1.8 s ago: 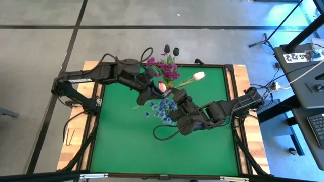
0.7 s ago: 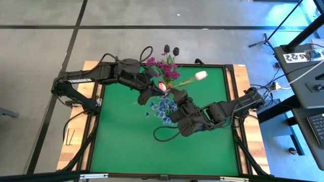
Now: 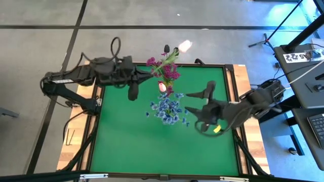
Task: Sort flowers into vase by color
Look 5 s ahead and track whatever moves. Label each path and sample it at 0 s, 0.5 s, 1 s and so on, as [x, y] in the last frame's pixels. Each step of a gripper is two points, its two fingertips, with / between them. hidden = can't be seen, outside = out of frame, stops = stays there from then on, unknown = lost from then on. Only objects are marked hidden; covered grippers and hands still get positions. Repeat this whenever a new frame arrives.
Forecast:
pale pink tulip: [170, 59] [154, 63] [140, 74] [153, 78] [171, 84] [177, 87] stops
robot's left gripper: [153, 75]/[153, 75] [146, 82]/[146, 82] [140, 90]/[140, 90] [151, 95]/[151, 95] [161, 95]/[161, 95] [167, 98]/[167, 98] [166, 100]/[166, 100] stops
robot's right gripper: [184, 106]/[186, 95] [188, 117]/[187, 105] [196, 112]/[196, 100] [186, 104]/[185, 92] [178, 103]/[176, 92] [171, 103]/[169, 93] stops

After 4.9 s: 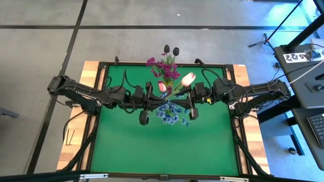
pale pink tulip: [178, 87] [179, 88] [180, 89] [205, 87] [205, 93] [206, 96] [211, 98] [200, 102] [189, 107] [178, 111] [178, 113]
robot's left gripper: [167, 101]/[167, 101] [167, 102]/[167, 102] [164, 101]/[164, 103] [149, 95]/[149, 101] [148, 93]/[149, 99] stops
robot's right gripper: [170, 101]/[169, 95] [170, 98]/[169, 97] [171, 97]/[171, 97] [190, 93]/[190, 93] [200, 96]/[200, 96] [203, 98]/[203, 98] [199, 103]/[199, 103] [187, 111]/[187, 111] [180, 110]/[180, 110] [174, 115]/[174, 115] [174, 118]/[173, 112]

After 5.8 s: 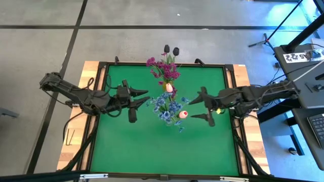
robot's left gripper: [148, 92]/[150, 97] [142, 85]/[143, 88] [139, 81]/[139, 81] [137, 89]/[137, 89] [124, 89]/[124, 89] [129, 98]/[129, 98] [131, 103]/[131, 103] stops
robot's right gripper: [190, 117]/[187, 105] [206, 103]/[206, 92] [224, 90]/[224, 89] [214, 95]/[214, 95] [209, 100]/[209, 100] [206, 105]/[206, 105] [204, 107]/[204, 107] [204, 104]/[204, 104] stops

